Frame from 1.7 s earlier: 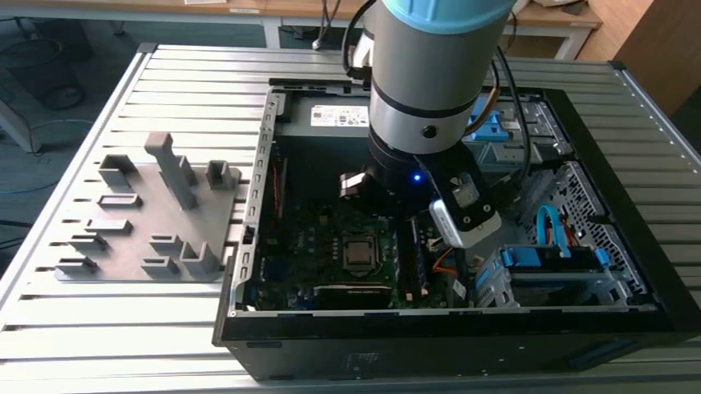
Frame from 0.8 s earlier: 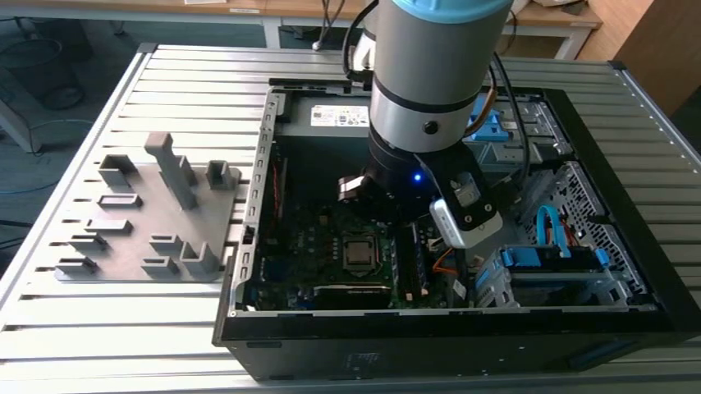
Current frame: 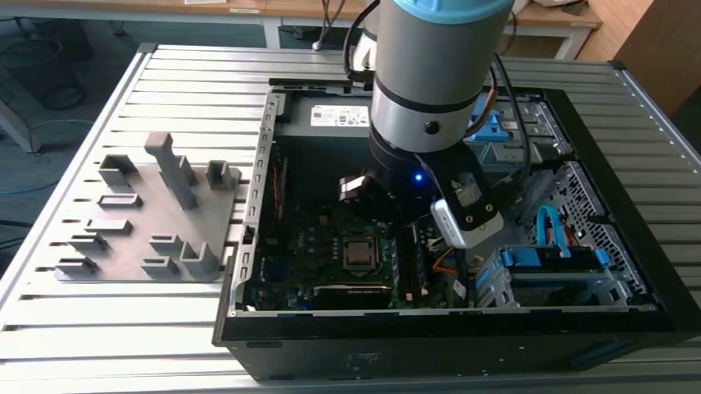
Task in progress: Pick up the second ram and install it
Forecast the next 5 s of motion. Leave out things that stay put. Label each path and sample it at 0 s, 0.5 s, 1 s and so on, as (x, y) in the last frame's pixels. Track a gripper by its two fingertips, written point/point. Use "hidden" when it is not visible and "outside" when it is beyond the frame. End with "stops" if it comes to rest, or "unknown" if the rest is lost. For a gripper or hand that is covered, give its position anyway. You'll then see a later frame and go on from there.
gripper: (395, 233)/(392, 233) (398, 234)/(395, 234) (400, 235)/(397, 235) (400, 236)/(397, 236) (400, 238)/(397, 238) (399, 241)/(396, 241) stops

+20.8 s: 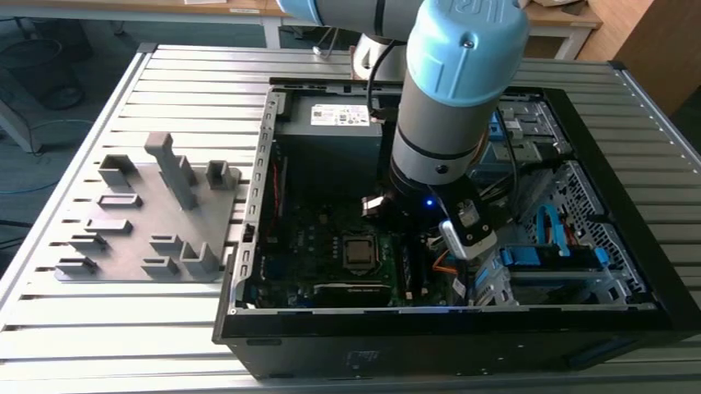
gripper: (405, 239)/(403, 239) (405, 239)/(403, 239) (406, 239)/(403, 239) (405, 240)/(403, 240) (405, 241)/(402, 241) (405, 242)/(402, 242) (406, 242)/(401, 242) (408, 241)/(400, 241) (410, 235)/(402, 235) (412, 227)/(404, 227) (410, 223)/(409, 223)

